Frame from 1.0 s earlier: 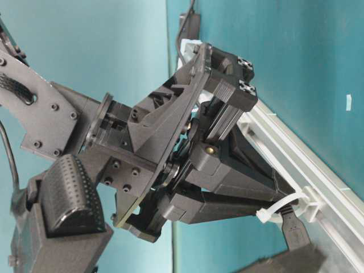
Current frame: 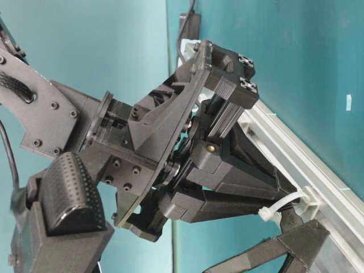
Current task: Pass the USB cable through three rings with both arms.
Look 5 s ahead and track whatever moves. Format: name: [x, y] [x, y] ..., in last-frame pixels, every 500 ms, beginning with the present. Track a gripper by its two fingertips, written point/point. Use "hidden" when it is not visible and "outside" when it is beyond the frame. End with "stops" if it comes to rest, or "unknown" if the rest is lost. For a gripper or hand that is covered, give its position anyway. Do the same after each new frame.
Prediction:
black USB cable: [227, 128] [227, 128] [227, 128] [229, 129] [231, 132] [230, 135] [228, 136] [227, 138] [225, 139] [228, 140] [230, 140]
left gripper: [297, 194]/[288, 203] [297, 192]/[286, 203] [296, 190]/[284, 204] [313, 169]/[274, 206] [271, 154]/[237, 186] [225, 151]/[196, 171] [169, 137]/[148, 152] [153, 110]/[135, 126] [147, 113]/[130, 128] [143, 120]/[126, 134] [125, 113]/[109, 127]

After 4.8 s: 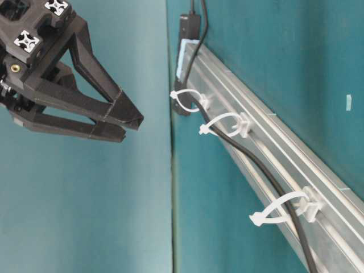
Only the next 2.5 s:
left gripper: [142, 123]/[125, 136] [99, 98]/[85, 112] [56, 74]/[45, 87] outside outside outside

